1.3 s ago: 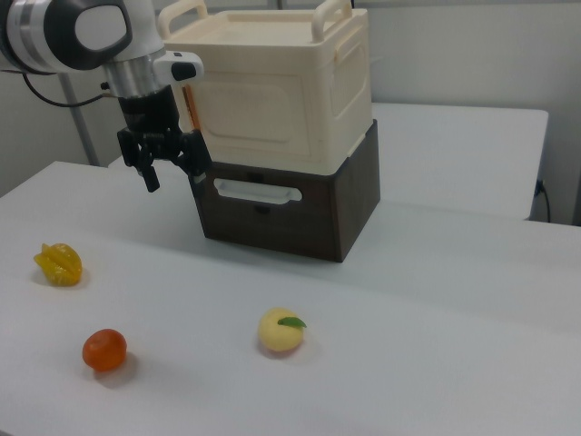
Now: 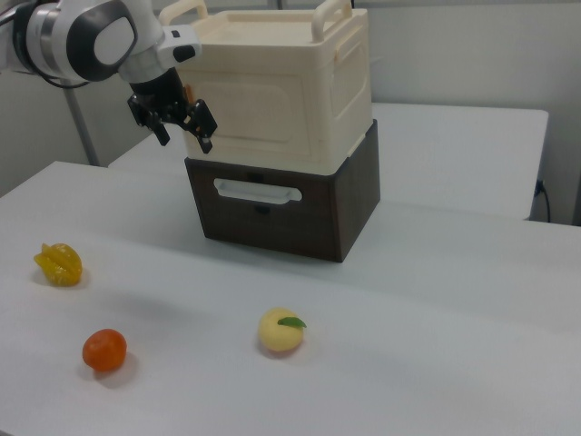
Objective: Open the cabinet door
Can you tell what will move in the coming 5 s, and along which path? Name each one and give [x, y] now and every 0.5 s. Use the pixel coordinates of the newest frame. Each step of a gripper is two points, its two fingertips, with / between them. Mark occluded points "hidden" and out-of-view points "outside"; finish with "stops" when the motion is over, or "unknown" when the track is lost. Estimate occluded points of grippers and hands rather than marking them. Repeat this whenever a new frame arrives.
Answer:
black robot gripper: [164, 144]/[207, 151] [170, 125]/[208, 129] [175, 113]/[207, 114] [182, 115]/[199, 116] [184, 116]/[197, 116] [184, 116]/[197, 116] [186, 116]/[195, 116] [185, 117]/[192, 117] [179, 118]/[188, 118] [159, 97]/[184, 99] [139, 77]/[180, 79]

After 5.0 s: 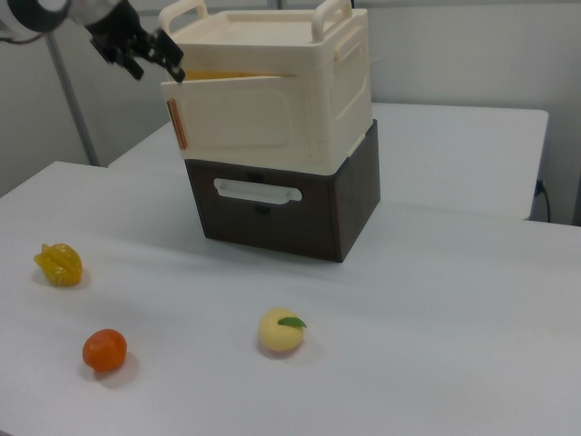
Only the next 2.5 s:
cream cabinet door with orange handle: [239, 119] [238, 120] [239, 128] [240, 136] [246, 144] [268, 152]
black robot gripper: [139, 77]/[180, 80] [133, 61]/[174, 63] [137, 82]/[178, 82] [141, 103]/[183, 102] [144, 126]/[187, 124] [141, 154]/[185, 157]

